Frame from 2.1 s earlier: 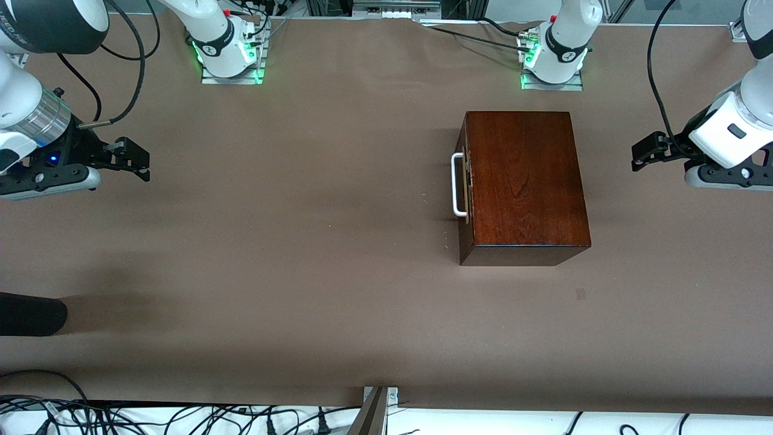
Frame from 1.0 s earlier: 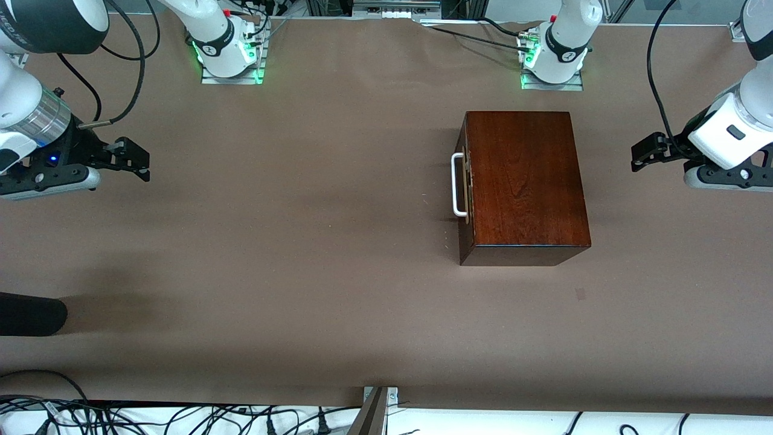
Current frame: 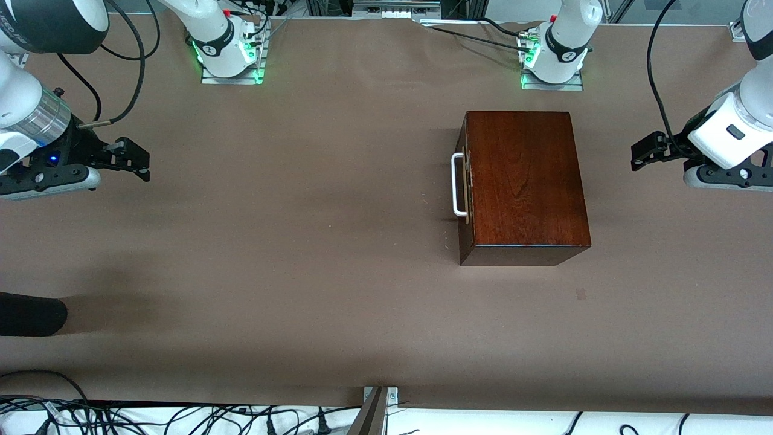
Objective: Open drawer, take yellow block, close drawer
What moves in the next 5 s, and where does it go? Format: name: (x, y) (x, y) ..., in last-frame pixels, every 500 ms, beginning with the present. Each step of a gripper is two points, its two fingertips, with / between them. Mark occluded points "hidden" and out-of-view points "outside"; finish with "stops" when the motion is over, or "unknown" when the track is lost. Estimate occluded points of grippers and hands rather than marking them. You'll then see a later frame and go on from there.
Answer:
wooden drawer with white handle: (512, 185) (512, 185) (512, 185) (512, 185) (512, 185) (512, 185) (511, 185) (509, 185) (506, 185) (496, 185) (484, 185)
robot's left gripper: (634, 164)/(683, 167) (635, 164)/(683, 167) (579, 158)/(628, 164) (475, 177)/(516, 186) (415, 183)/(450, 189) (416, 181)/(451, 183) (429, 185)/(462, 186) (428, 187)/(460, 187) (422, 190)/(454, 189) (403, 191)/(436, 189) (394, 192)/(426, 190)

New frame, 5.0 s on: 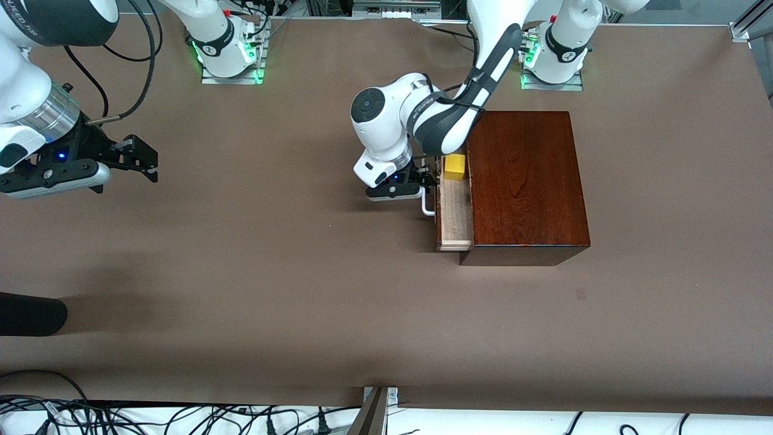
robot's left gripper: (394, 192)/(426, 190) (389, 188)/(421, 185) (390, 175)/(426, 174) (471, 183)/(516, 185) (524, 193)/(571, 197) (607, 190)/(656, 199) (610, 154)/(659, 162) (621, 158)/(671, 164) stops
robot's right gripper: (104, 189)/(154, 179) (104, 189)/(154, 179) (104, 189)/(154, 180) (109, 190)/(158, 180) (138, 196)/(185, 184) (216, 174)/(256, 151) (329, 147)/(355, 114) (419, 159)/(427, 125) (448, 163)/(451, 132) (448, 171)/(450, 142) (449, 178)/(451, 151)

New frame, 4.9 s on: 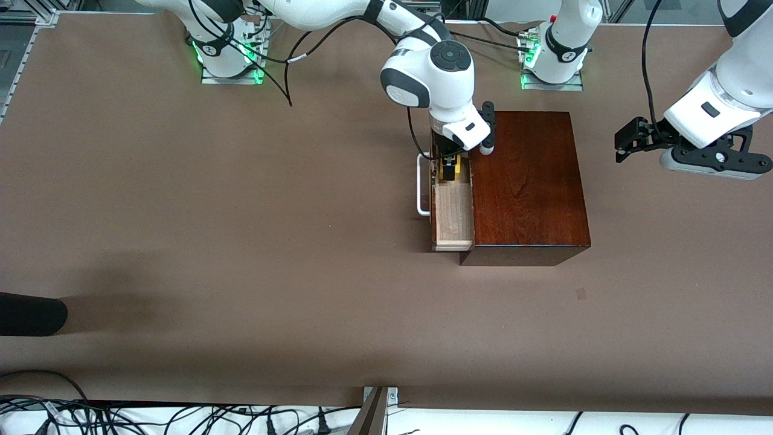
yellow block: (449, 166) (449, 166) (453, 155) (416, 162) (317, 205) (231, 217) (223, 222) (216, 227) stops
robot's left gripper: (619, 157)/(669, 164) (612, 157)/(663, 165) (617, 159)/(668, 166) (614, 159)/(665, 166) (614, 158)/(665, 166) (606, 148)/(656, 156) (596, 144)/(646, 154) (554, 122)/(598, 138) (437, 124)/(468, 151) (392, 156)/(408, 190) (401, 157)/(403, 191)
robot's right gripper: (450, 178)/(451, 149) (449, 176)/(449, 159) (451, 165)/(453, 147) (411, 173)/(421, 154) (304, 212)/(324, 193) (211, 220)/(236, 207) (186, 231)/(208, 224) (197, 230)/(218, 226) (209, 227)/(228, 228) (207, 228)/(228, 228) (170, 225)/(208, 222)

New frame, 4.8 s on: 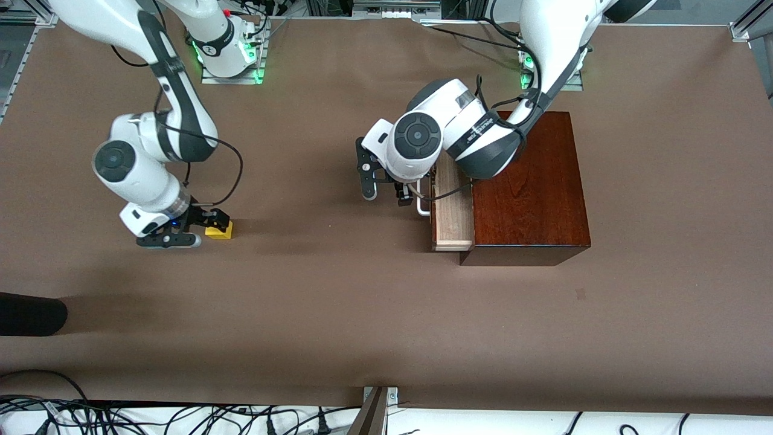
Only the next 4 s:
wooden drawer with white handle: (478, 185) (478, 185) (483, 185) (504, 185) (512, 185) stops
robot's left gripper: (397, 159)/(402, 194) (402, 154)/(400, 186) (419, 165)/(416, 197) (444, 166)/(441, 198) (449, 166)/(447, 199) (467, 151)/(480, 188) (545, 164)/(573, 201) (588, 158)/(639, 177) (634, 154)/(684, 156)
robot's right gripper: (189, 229)/(223, 228) (145, 210)/(188, 205) (120, 188)/(168, 180) (109, 176)/(157, 168) (102, 177)/(152, 169) (104, 177)/(153, 169) (108, 166)/(157, 158) stops

